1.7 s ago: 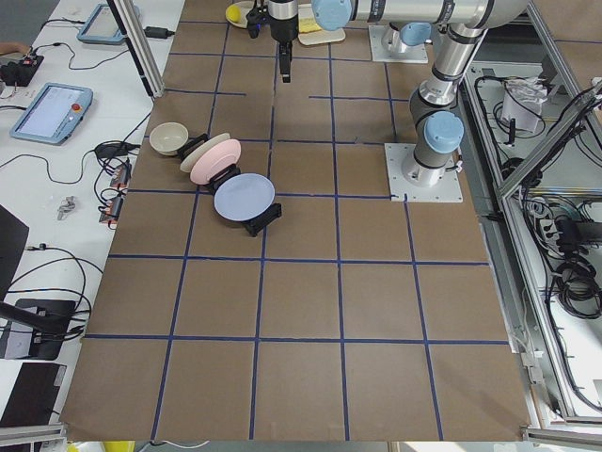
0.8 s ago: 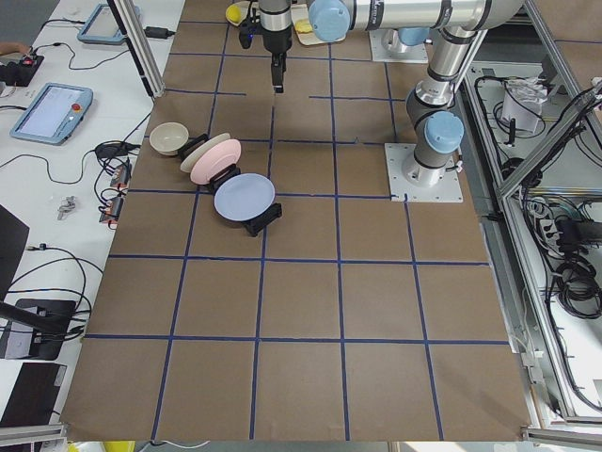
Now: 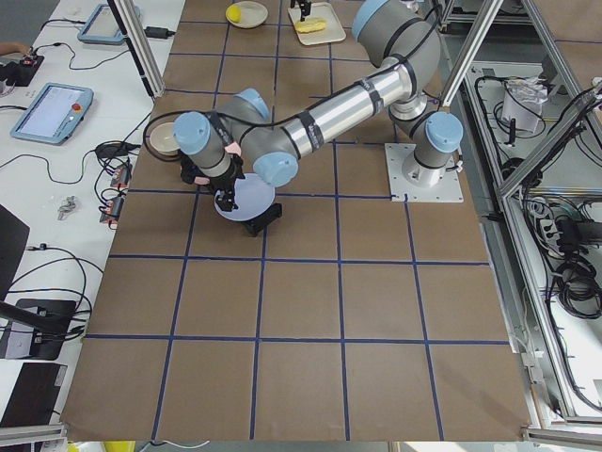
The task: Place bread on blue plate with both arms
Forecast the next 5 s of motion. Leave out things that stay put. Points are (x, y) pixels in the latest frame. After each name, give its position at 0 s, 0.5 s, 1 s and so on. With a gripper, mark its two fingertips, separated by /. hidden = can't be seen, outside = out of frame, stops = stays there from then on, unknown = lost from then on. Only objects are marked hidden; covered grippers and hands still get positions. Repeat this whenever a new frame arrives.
blue plate: (245, 197) (245, 197) (245, 197) (245, 197) (252, 187) (260, 175) (270, 161) (291, 118) (290, 94) (283, 88) (280, 89)
yellow bread: (310, 25) (309, 22) (309, 19) (308, 16) (308, 12) (309, 7) (309, 2) (309, 1) (309, 1) (308, 3) (306, 8)
left gripper: (225, 210)/(232, 204) (227, 215)/(233, 208) (230, 219)/(234, 212) (232, 224)/(235, 215) (239, 212)/(241, 205) (246, 198)/(247, 192) (254, 181)/(255, 177) (277, 136)/(277, 133) (277, 110)/(277, 106) (271, 102)/(271, 98) (268, 102)/(268, 98)

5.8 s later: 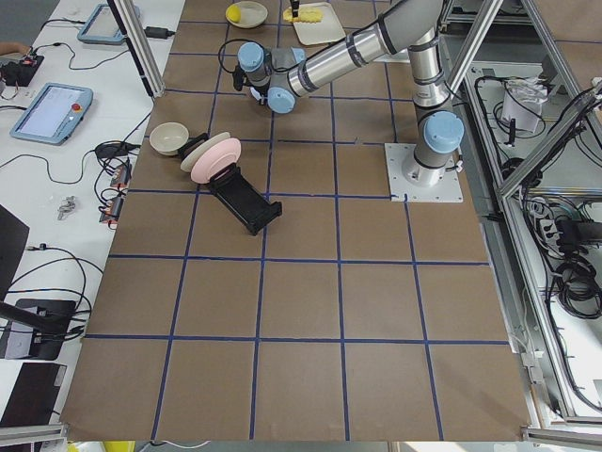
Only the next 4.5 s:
yellow bread: (303, 15) (276, 68) (271, 80) (269, 87) stops
left gripper: (264, 102)/(264, 98) (272, 101)/(272, 95) (276, 92)/(276, 86) (279, 83)/(279, 76) (280, 80)/(280, 74) stops
right gripper: (295, 17)/(295, 11) (269, 70)/(269, 64) (263, 83)/(263, 76) (261, 89)/(261, 81) outside outside outside outside outside outside

